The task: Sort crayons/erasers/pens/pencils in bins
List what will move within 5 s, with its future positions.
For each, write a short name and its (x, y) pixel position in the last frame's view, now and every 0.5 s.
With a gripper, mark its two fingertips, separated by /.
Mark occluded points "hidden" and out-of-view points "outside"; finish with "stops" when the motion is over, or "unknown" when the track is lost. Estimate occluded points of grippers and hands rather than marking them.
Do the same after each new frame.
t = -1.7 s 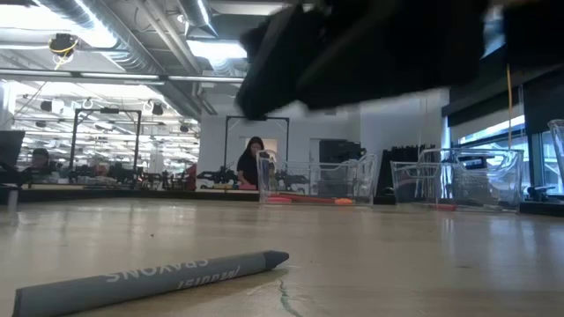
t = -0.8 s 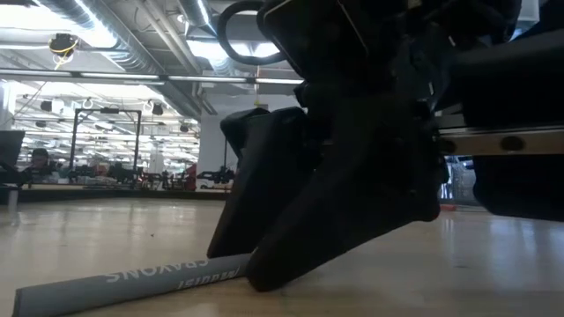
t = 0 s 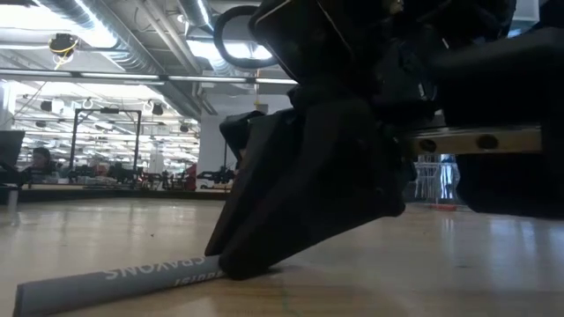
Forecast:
gray crayon: (151, 280) (150, 279) (151, 278) (146, 270) (167, 186) (247, 95) (322, 70) (369, 59) (412, 70) (437, 119) (456, 160)
robot's left gripper: outside outside outside outside outside outside outside outside (213, 2)/outside stops
robot's right gripper: (247, 280)/(239, 276) (244, 277)/(236, 273) (241, 269)/(232, 265) (231, 259)/(223, 255) (229, 193)/(223, 191) (282, 89)/(278, 90) (343, 68)/(341, 69) (384, 55)/(384, 55) (422, 63)/(423, 62) (452, 114)/(455, 112) (456, 160)/(458, 159)

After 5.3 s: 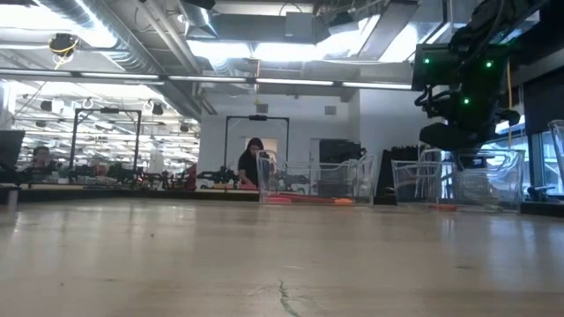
gray crayon: (462, 178) (463, 194) (464, 204) stops
robot's left gripper: (213, 6)/outside (213, 6)/outside (211, 9)/(212, 1) (196, 33)/(196, 32) (172, 32)/(172, 32) (154, 8)/(154, 8) (143, 32)/(143, 32) (138, 53)/(138, 53) (140, 57)/(140, 57) stops
robot's right gripper: (460, 168)/(463, 167) (456, 168)/(459, 166) (447, 160)/(454, 157) (422, 110)/(422, 110) (439, 42)/(439, 42) outside (512, 2)/(511, 2) (517, 38)/(516, 38) (523, 38)/(522, 38) (524, 53)/(523, 54) (524, 52)/(522, 53)

